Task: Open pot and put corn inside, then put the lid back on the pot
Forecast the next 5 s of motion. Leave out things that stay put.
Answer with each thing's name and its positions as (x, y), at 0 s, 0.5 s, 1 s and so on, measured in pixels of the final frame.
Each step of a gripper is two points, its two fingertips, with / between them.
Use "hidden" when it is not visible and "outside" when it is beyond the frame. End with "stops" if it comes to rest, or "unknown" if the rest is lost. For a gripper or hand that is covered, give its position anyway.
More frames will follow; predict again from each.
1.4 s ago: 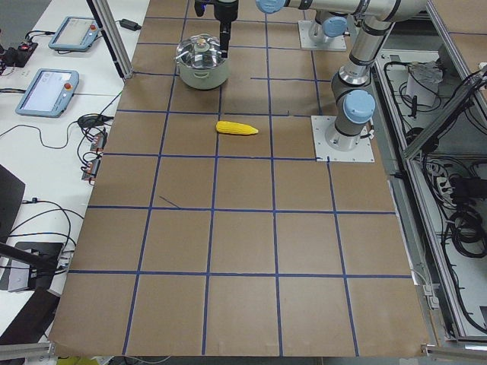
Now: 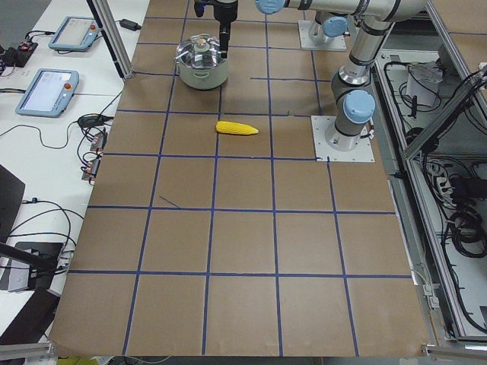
robot's right gripper: outside outside (231, 14)/(229, 3) (223, 31)/(221, 20) (219, 41)/(217, 30) (217, 45)/(214, 34) (215, 49)/(212, 38) (213, 49)/(211, 39) (213, 49)/(212, 42) (213, 48)/(211, 42) (210, 46)/(207, 34)

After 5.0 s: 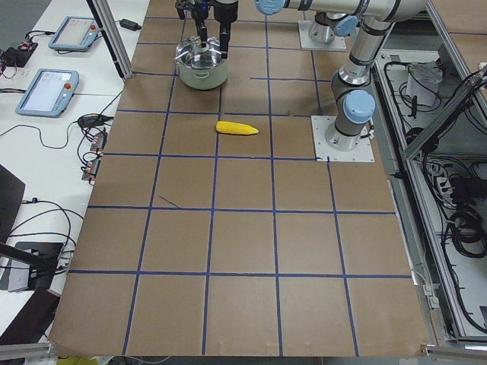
glass pot lid: (200, 50) (200, 50) (200, 50) (200, 50) (196, 37) hidden hidden hidden hidden hidden hidden
robot's left gripper: (224, 59)/(226, 44) (224, 59)/(226, 44) (224, 59)/(226, 44) (224, 59)/(225, 43) (222, 57)/(223, 42) (221, 69)/(224, 54) (219, 99)/(223, 84) (224, 123)/(228, 108) (229, 134)/(232, 121) (231, 133)/(233, 124) (225, 123)/(226, 117)
robot's right gripper: (210, 45)/(206, 34) (209, 47)/(205, 36) (208, 48)/(205, 38) (207, 47)/(206, 41) (203, 38)/(201, 31) outside outside outside outside outside outside

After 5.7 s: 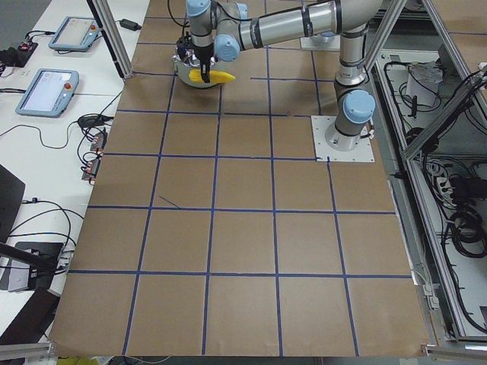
glass pot lid: hidden hidden hidden hidden hidden hidden hidden (191, 31) (192, 40) (193, 47) (194, 48)
yellow corn cob: (211, 77) (202, 56) (198, 50) (198, 55) (199, 61) stops
robot's left gripper: (204, 73)/(205, 69) (196, 55)/(196, 50) (192, 50)/(193, 47) (192, 54)/(193, 49) (191, 54)/(194, 41) (192, 54)/(195, 40) (218, 63)/(218, 48) (225, 58)/(227, 43) stops
robot's right gripper: outside outside outside outside outside outside (192, 10)/(192, 3) (197, 31)/(196, 24) (198, 40)/(198, 33) (199, 43)/(199, 36) (200, 44)/(200, 38)

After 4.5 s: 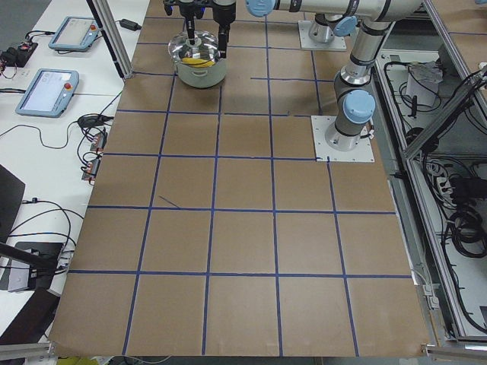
robot's right gripper: (199, 43)/(199, 36) (200, 44)/(200, 38) (201, 44)/(201, 38) (202, 44)/(202, 38) (202, 43)/(202, 37) (203, 43)/(203, 37) (203, 44)/(203, 37) (204, 44)/(204, 38) (204, 44)/(204, 37) (202, 43)/(202, 35) (198, 31)/(198, 20)

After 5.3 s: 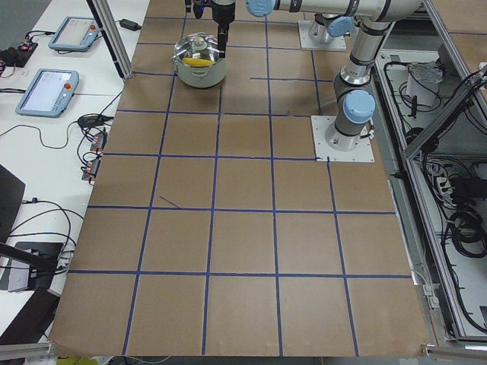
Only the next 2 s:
robot's right gripper: (193, 6)/outside outside outside outside outside

